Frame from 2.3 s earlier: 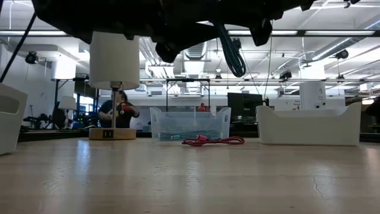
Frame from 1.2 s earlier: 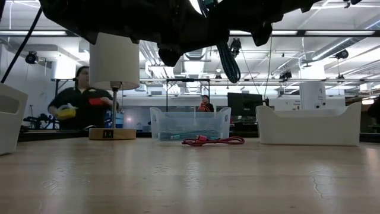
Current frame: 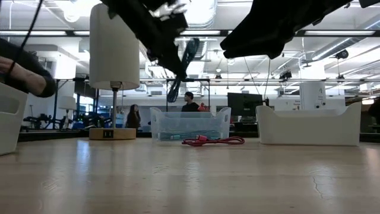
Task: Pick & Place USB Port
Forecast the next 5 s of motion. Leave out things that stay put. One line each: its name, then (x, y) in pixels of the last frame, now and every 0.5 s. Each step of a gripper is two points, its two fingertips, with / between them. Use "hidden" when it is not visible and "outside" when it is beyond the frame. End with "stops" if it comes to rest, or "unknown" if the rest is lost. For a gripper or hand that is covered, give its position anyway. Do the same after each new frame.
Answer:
dark teal braided cable: (183, 70) (185, 95) (186, 121) (186, 126) (185, 132) stops
robot's left gripper: (183, 74)/(184, 74) (189, 105)/(189, 105) (182, 125)/(182, 125) (185, 121)/(184, 123) (199, 67)/(200, 68) (199, 56)/(201, 54) (191, 84)/(194, 81) (187, 117)/(191, 117) (186, 138)/(194, 143) (194, 124)/(203, 128) (190, 130)/(198, 134)
robot's right gripper: (223, 48)/(225, 55) (223, 49)/(226, 56) (224, 50)/(226, 57) (224, 50)/(226, 57) (228, 59)/(230, 64) (233, 68)/(236, 73) stops

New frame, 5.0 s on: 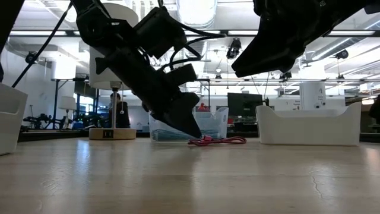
red USB cable: (217, 141) (217, 141) (217, 141) (220, 138) (233, 125) (251, 100) (254, 89) (262, 80) (264, 80) (267, 79) (293, 70)
robot's left gripper: (190, 130)/(198, 134) (192, 129)/(201, 132) (192, 134)/(201, 137) (192, 141)/(198, 144) (198, 140)/(198, 140) (218, 102)/(218, 102) (220, 86)/(220, 86) (225, 76)/(225, 76) (223, 78)/(223, 78) stops
robot's right gripper: (234, 69)/(237, 75) (235, 71)/(237, 76) (235, 72)/(238, 77) (237, 74)/(239, 79) (237, 74)/(239, 79) (240, 79)/(242, 82) (245, 87)/(246, 88) (245, 87)/(245, 87) (245, 87)/(245, 87) (246, 88)/(246, 88) (276, 82)/(276, 82)

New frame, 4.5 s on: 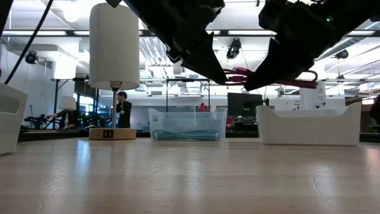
red USB cable: (267, 79) (293, 70) (312, 93) (305, 107) (309, 114) hidden hidden hidden hidden hidden hidden
robot's left gripper: (220, 79)/(223, 79) (220, 79)/(223, 79) (220, 79)/(223, 79) (220, 79)/(223, 79) (220, 79)/(223, 79) (220, 79)/(223, 79) (206, 49)/(209, 47) (155, 36)/(157, 33) (126, 45)/(127, 42) (113, 39)/(113, 35) (104, 44)/(103, 40)
robot's right gripper: (246, 88)/(246, 88) (276, 82)/(276, 82) (300, 102)/(300, 102) (288, 118)/(288, 118) (290, 126)/(291, 126) (282, 121)/(286, 120) (257, 74)/(259, 77) (277, 29)/(274, 33) (296, 16)/(292, 20) (314, 12)/(309, 16) (318, 31)/(313, 35)

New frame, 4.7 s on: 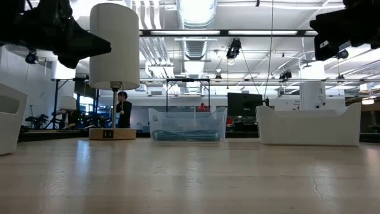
robot's left gripper: (109, 44)/(109, 41) (101, 42)/(100, 39) (95, 46)/(94, 42) (93, 54)/(93, 51) (93, 56)/(93, 54) stops
robot's right gripper: (316, 19)/(311, 23) (319, 35)/(314, 39) (319, 40)/(315, 43) (319, 41)/(315, 44) (319, 44)/(315, 46) (318, 51)/(314, 54) stops

